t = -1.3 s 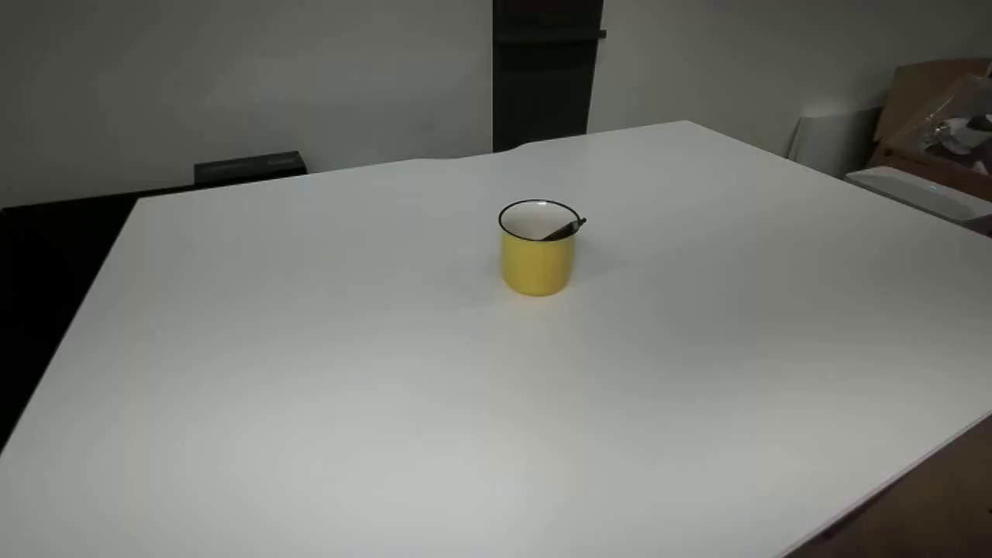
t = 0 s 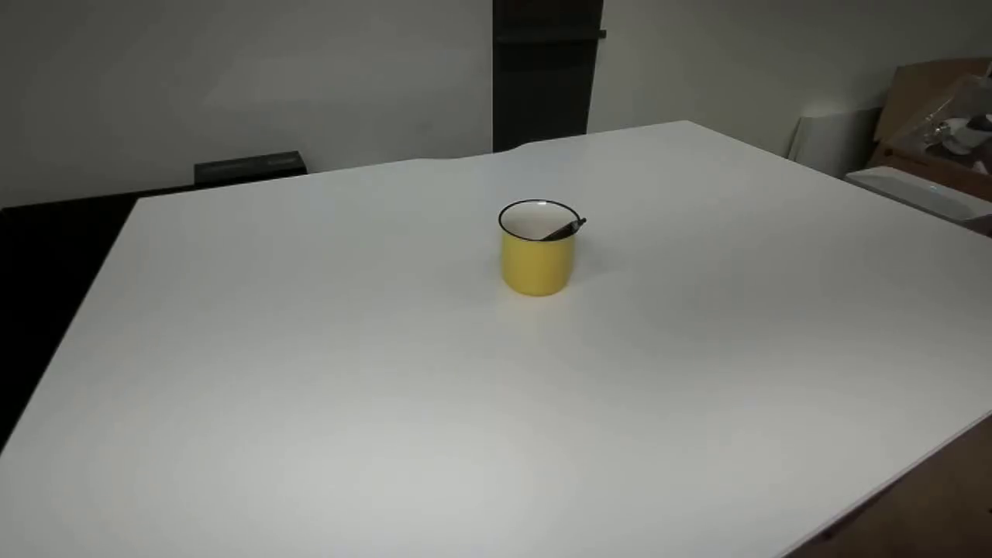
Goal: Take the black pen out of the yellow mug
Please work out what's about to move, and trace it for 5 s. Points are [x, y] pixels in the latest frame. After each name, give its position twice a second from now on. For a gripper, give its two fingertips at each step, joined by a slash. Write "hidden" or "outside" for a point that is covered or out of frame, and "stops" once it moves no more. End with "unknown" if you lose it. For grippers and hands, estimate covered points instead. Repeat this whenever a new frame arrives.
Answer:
black pen: [549, 240] [549, 240] [549, 240] [549, 240] [549, 240] [548, 240] [548, 240] [548, 238] [558, 205] [584, 146] [630, 103]
black robot gripper: outside outside outside [625, 114]/[682, 86] [591, 179]/[642, 145] [572, 219]/[613, 188] [573, 229]/[597, 212] [578, 234]/[588, 228] [595, 202]/[602, 197] [626, 140]/[634, 135] [677, 102]/[685, 98]

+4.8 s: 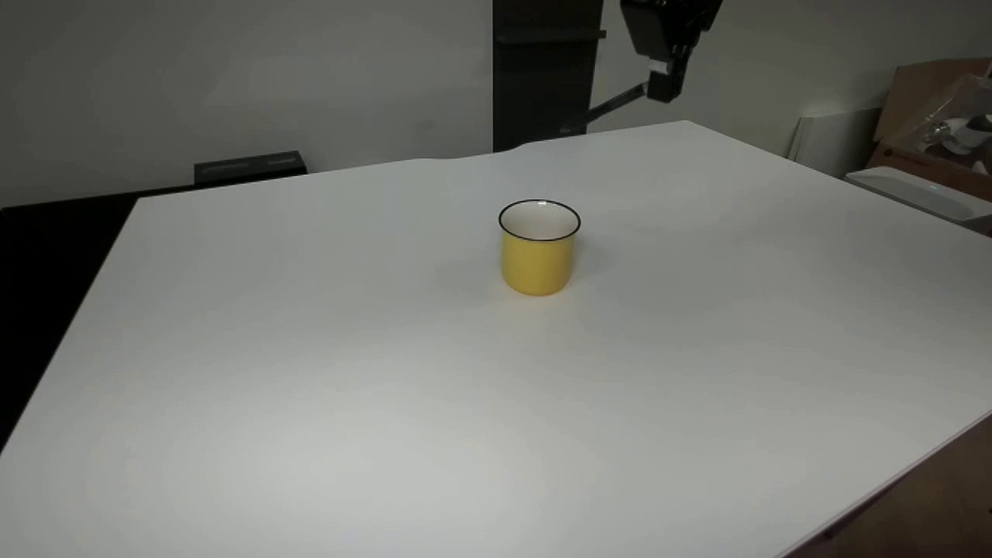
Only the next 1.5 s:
black pen: [614, 104] [654, 102] [640, 137] [622, 174]
black robot gripper: [660, 99]/[668, 95] [702, 106]/[710, 103] [685, 142]/[692, 139] [663, 180]/[669, 177]

